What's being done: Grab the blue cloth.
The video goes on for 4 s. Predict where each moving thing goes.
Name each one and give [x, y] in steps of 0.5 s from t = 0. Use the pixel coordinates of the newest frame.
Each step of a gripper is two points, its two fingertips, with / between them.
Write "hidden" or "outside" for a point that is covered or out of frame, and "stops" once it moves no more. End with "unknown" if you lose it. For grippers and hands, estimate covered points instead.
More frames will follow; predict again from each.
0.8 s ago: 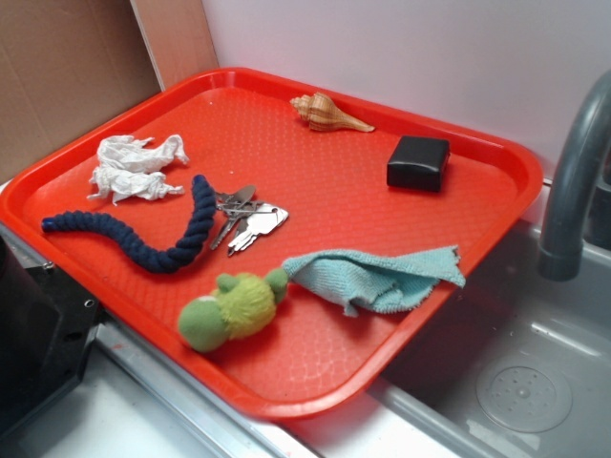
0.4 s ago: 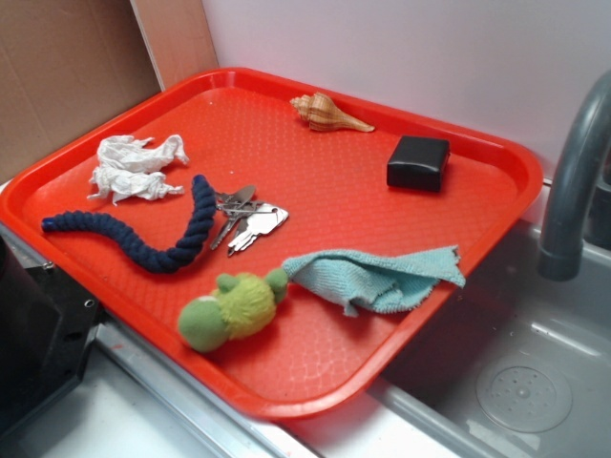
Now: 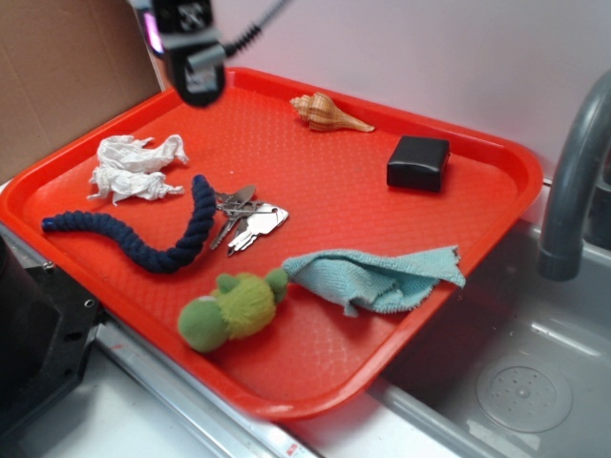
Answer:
light blue cloth: [376, 280] [376, 280] [376, 280] [376, 280] [373, 282] [346, 298] [316, 309] [286, 319] [256, 242]
green plush turtle: [232, 310] [232, 310] [232, 310] [232, 310] [232, 310] [228, 309] [220, 306] [211, 303] [212, 302]
robot's right gripper: [177, 51]/[205, 83] [289, 145]/[266, 200] [304, 157]/[276, 213] [400, 234]/[359, 290] [429, 270]/[381, 326] [408, 304]/[358, 363] [372, 312]/[335, 357] [291, 307]/[274, 329] [254, 217]/[247, 233]

